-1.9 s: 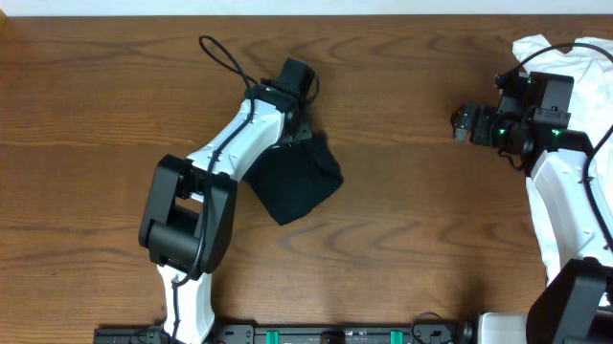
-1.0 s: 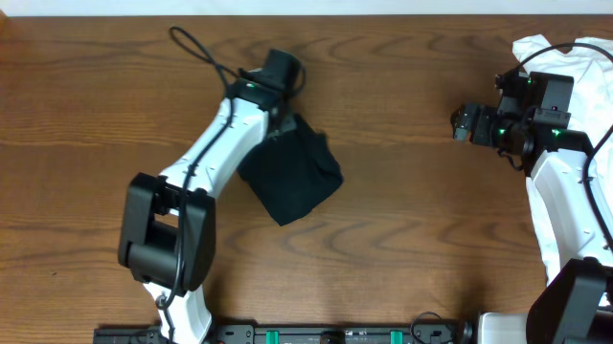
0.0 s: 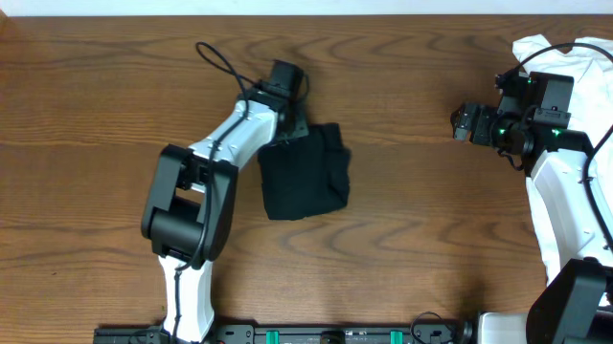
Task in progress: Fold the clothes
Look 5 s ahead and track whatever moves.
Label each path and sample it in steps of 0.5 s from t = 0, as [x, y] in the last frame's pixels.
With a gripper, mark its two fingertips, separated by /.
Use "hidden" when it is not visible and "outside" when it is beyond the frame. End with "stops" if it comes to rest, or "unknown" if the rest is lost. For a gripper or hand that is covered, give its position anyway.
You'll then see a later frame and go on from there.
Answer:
folded black garment: [304, 172] [311, 177] [311, 177] [311, 177] [311, 177] [319, 182] [319, 182] [325, 180] [327, 179] [313, 155] [270, 125]
robot's left gripper: [293, 131]/[294, 131] [285, 130]/[317, 129] [262, 162]/[306, 169] [271, 175]/[311, 179] [277, 194]/[316, 197] [286, 196]/[324, 201] [289, 193]/[327, 198] [300, 191]/[333, 196] [313, 193]/[324, 195] [301, 168]/[311, 169] [257, 132]/[266, 135]

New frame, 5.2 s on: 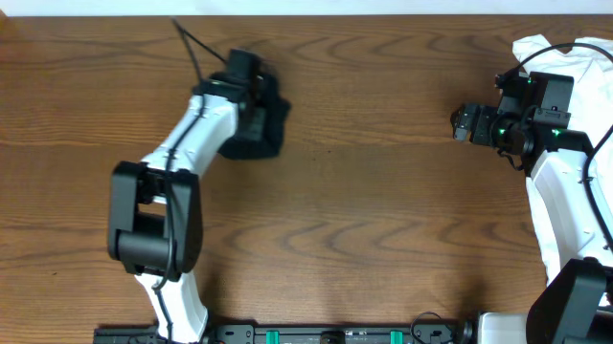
folded black garment: [248, 116] [182, 108] [153, 105] [149, 104] [145, 103] [146, 106] stops
robot's left gripper: [230, 123]/[239, 125] [161, 111]/[170, 112] [107, 131]/[148, 119] [105, 100]/[133, 83] [160, 116]/[175, 107] [170, 115]/[190, 106] [150, 103]/[152, 102] [144, 134]/[144, 134] [133, 125]/[137, 124] [115, 104]/[119, 101] [174, 146]/[175, 146]

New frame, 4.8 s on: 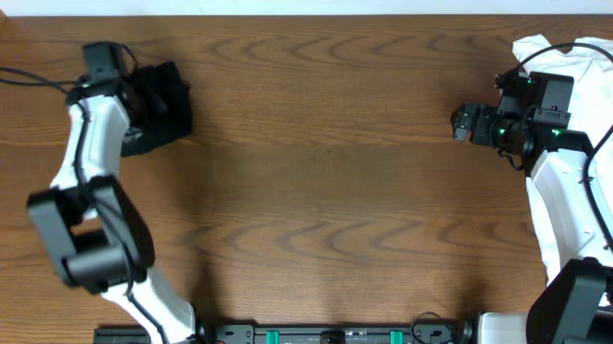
robot's left gripper: [155, 123]/[155, 122] [175, 150]/[176, 149] [153, 148]/[153, 147] [143, 160]/[143, 159] [133, 145]/[134, 144] [94, 123]/[108, 108] [73, 126]/[107, 88] stops
robot's right gripper: [453, 116]/[497, 124] [453, 116]/[497, 124] [453, 116]/[497, 124] [453, 116]/[497, 124] [453, 116]/[497, 124] [453, 116]/[497, 124] [453, 116]/[497, 124] [453, 116]/[497, 124] [453, 116]/[497, 124] [451, 109]/[497, 115] [432, 151]/[490, 132]

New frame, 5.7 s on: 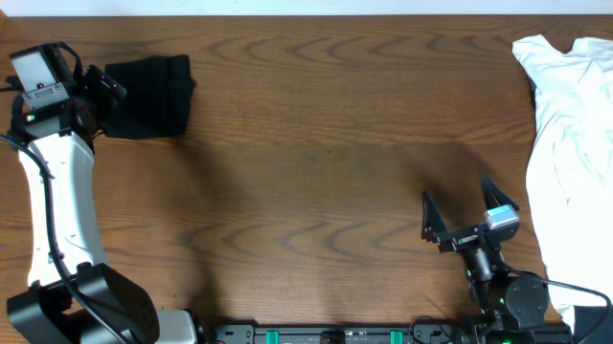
robot's left gripper: [73, 126]/[107, 88] [73, 126]/[107, 88] [73, 126]/[107, 88] [73, 126]/[107, 88] [74, 126]/[108, 89] [109, 155]/[147, 121] [164, 246]/[203, 220] [164, 276]/[203, 249] [151, 201]/[191, 179] [159, 214]/[199, 194] [150, 203]/[194, 187]
robot's right gripper: [426, 191]/[478, 176] [427, 197]/[476, 188] stops

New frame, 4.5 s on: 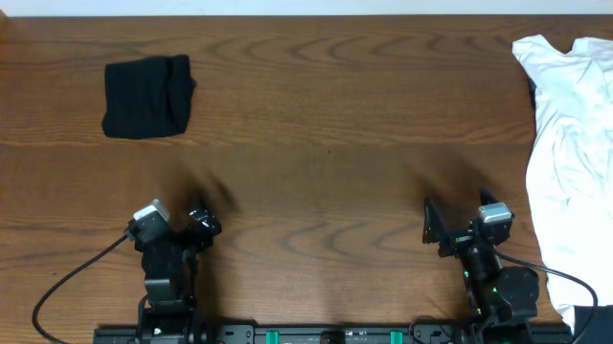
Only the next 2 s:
robot's left gripper: [159, 214]/[199, 194] [150, 203]/[194, 187] stops

